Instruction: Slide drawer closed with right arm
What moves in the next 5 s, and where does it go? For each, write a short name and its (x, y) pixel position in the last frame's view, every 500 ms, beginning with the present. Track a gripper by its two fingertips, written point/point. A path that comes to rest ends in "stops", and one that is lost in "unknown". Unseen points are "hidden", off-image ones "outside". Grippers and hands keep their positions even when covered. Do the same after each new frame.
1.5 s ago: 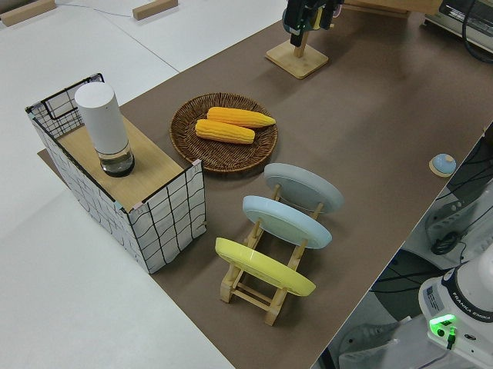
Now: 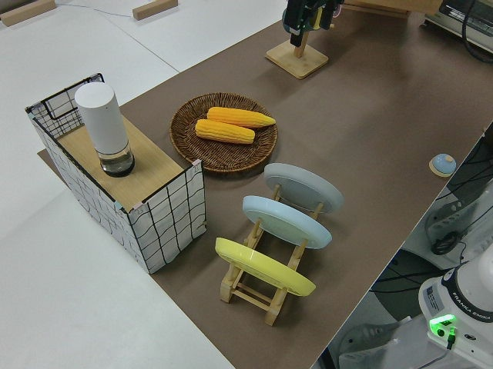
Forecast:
robot gripper: outside outside outside outside outside (415, 4)/(419, 4) (406, 8)/(410, 8) (398, 11)/(401, 12) (390, 6)/(393, 6) (384, 2)/(387, 2) outside

